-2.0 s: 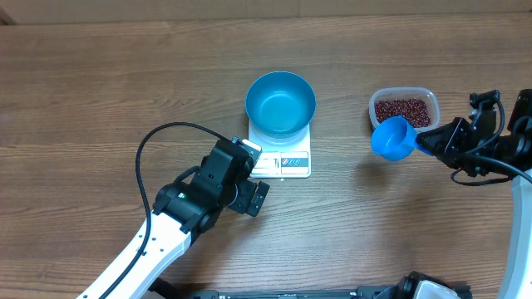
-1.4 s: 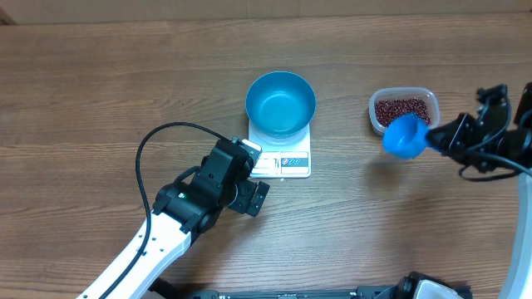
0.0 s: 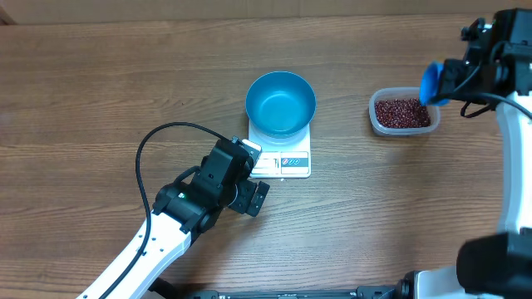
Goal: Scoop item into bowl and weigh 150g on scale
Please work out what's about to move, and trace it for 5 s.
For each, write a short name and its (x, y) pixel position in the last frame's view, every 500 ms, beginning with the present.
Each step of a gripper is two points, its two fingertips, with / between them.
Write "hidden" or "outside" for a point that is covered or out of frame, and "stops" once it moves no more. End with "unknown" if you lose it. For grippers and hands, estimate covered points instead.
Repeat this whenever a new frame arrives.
blue measuring scoop: (436, 84) (427, 103) (413, 106) (402, 108) (402, 107) (409, 105) (383, 98) (358, 92) (328, 91) (298, 91) (291, 84)
robot's right gripper: (445, 85)/(445, 85) (436, 97)/(436, 97) (419, 103)/(419, 103) (401, 111)/(401, 111) (398, 115)/(398, 115) (422, 112)/(422, 112) (436, 106)/(436, 106) (380, 101)/(380, 101) (337, 103)/(337, 103) (311, 101)/(311, 101) (303, 97)/(303, 97)

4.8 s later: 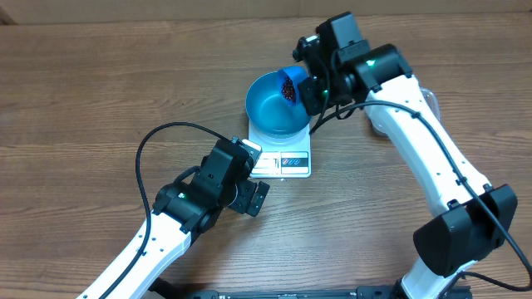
blue measuring scoop: (295, 86) (286, 81) (278, 81) (299, 69) (374, 60) (432, 76) (428, 100) (423, 105) (413, 108) (403, 110) (400, 107)
robot's right gripper: (306, 98)/(306, 98) (299, 95)/(299, 95) (295, 96)/(295, 96) (296, 94)/(296, 94) (396, 59)/(396, 59) (432, 93)/(432, 93) (429, 106)/(429, 106) (426, 112)/(426, 112) (406, 116)/(406, 116) (399, 118)/(399, 118) (412, 116)/(412, 116)

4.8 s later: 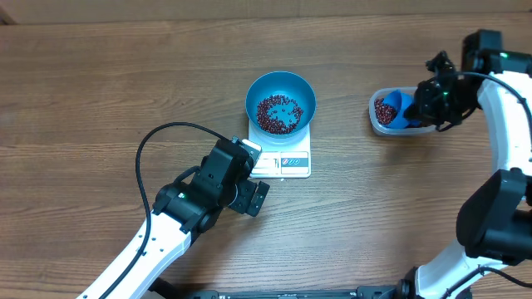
blue measuring scoop: (402, 110) (398, 103) (395, 96) (353, 90) (313, 89) (290, 85) (283, 73) (347, 67) (431, 72) (428, 95) (421, 107)
robot's right gripper: (406, 116)/(406, 116) (418, 121)/(418, 121) (427, 110)/(427, 110) (372, 91)/(372, 91) (323, 104)/(323, 104) (305, 94)/(305, 94) (298, 94)/(298, 94) (345, 67)/(345, 67) (439, 82)/(439, 82) (430, 104)/(430, 104) (421, 114)/(421, 114)

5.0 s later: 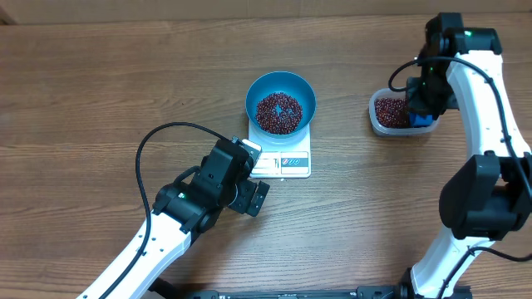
blue measuring scoop: (421, 107) (408, 108) (403, 107) (409, 104) (412, 93) (371, 83) (325, 79) (304, 84) (297, 89) (291, 83) (283, 75)
robot's right gripper: (421, 114)/(421, 114) (392, 124)/(392, 124) (402, 118)/(402, 118) (420, 113)/(420, 113) (428, 105)/(428, 105) (390, 93)/(390, 93) (340, 91)/(340, 91) (318, 92)/(318, 92) (309, 94)/(309, 94) (302, 90)/(302, 90) (292, 88)/(292, 88)

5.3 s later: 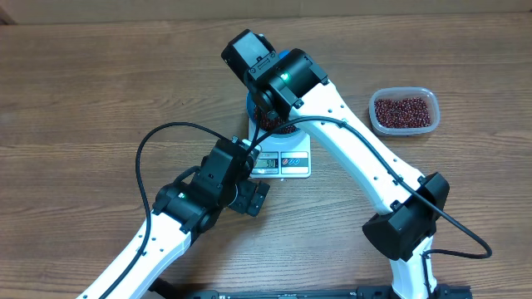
blue measuring scoop: (276, 69) (276, 70) (362, 53) (399, 84) (421, 104) (416, 107) (404, 108) (397, 109) (395, 109) (405, 103) (411, 103)
robot's right gripper: (290, 86)/(290, 86) (286, 91)/(286, 91) (374, 64)/(374, 64) (430, 88)/(430, 88) (422, 107)/(422, 107) (419, 113)/(419, 113) (405, 118)/(405, 118) (394, 119)/(394, 119) (390, 119)/(390, 119) (409, 112)/(409, 112) (424, 111)/(424, 111)

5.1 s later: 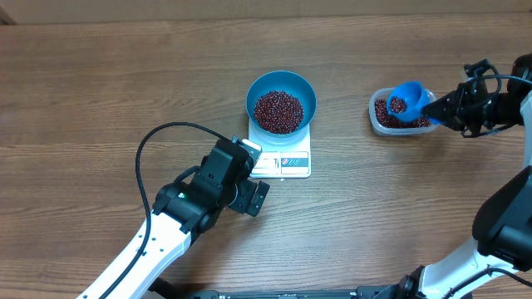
blue measuring scoop: (411, 103) (385, 88) (334, 88) (312, 87) (301, 82) (294, 79) (293, 78) (339, 81) (397, 87) (420, 94) (419, 103)
robot's right gripper: (422, 113)/(423, 113) (402, 92)/(402, 92) (346, 99)/(346, 99) (322, 98)/(322, 98) (311, 87)/(311, 87) (306, 88)/(306, 88) (303, 91)/(303, 91) (363, 74)/(363, 74) (425, 85)/(425, 85) (421, 105)/(421, 105) (421, 113)/(421, 113)

